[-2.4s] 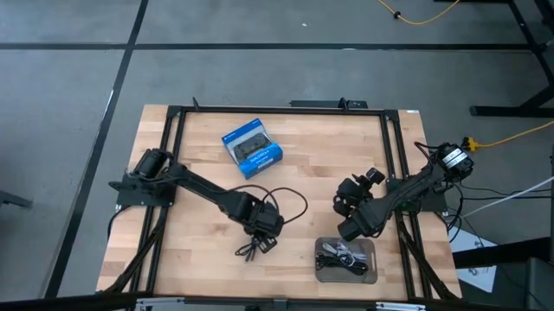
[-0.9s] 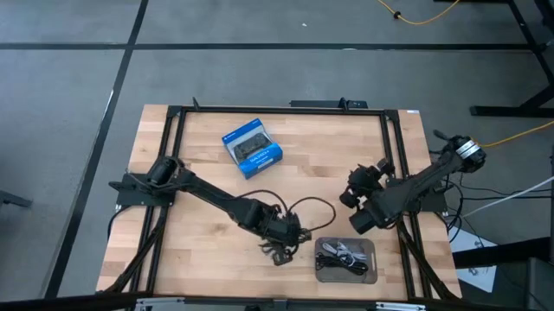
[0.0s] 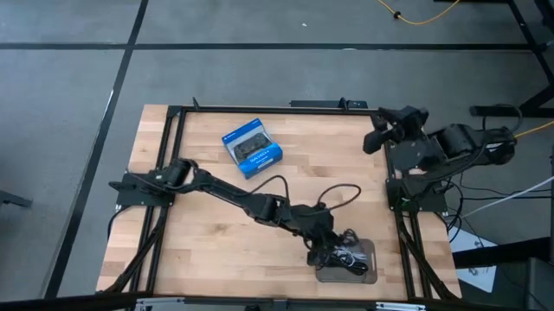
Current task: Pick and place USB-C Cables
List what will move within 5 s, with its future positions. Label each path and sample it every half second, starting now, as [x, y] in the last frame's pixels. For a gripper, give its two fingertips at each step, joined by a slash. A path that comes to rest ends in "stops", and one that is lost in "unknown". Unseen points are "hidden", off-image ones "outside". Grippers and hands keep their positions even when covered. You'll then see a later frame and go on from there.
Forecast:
bundled black USB-C cable: [342, 243] [350, 253] [351, 260] [349, 269] stops
robot's left gripper: [340, 242]/[340, 243] [349, 255]/[349, 257] [349, 252]/[349, 260] [345, 252]/[345, 260] [335, 260]/[335, 264] [316, 249]/[316, 255] [264, 197]/[264, 205] [233, 194]/[233, 203] [224, 187]/[223, 194] [228, 181]/[228, 188] [227, 177]/[228, 184]
robot's right gripper: [371, 114]/[380, 110] [361, 115]/[368, 109] [360, 121]/[367, 114] [361, 122]/[368, 115] [361, 123]/[368, 115] [355, 142]/[359, 134] [366, 139]/[369, 131] [353, 182]/[350, 173] [357, 186]/[354, 178] [352, 193]/[350, 186] [351, 194]/[349, 186]

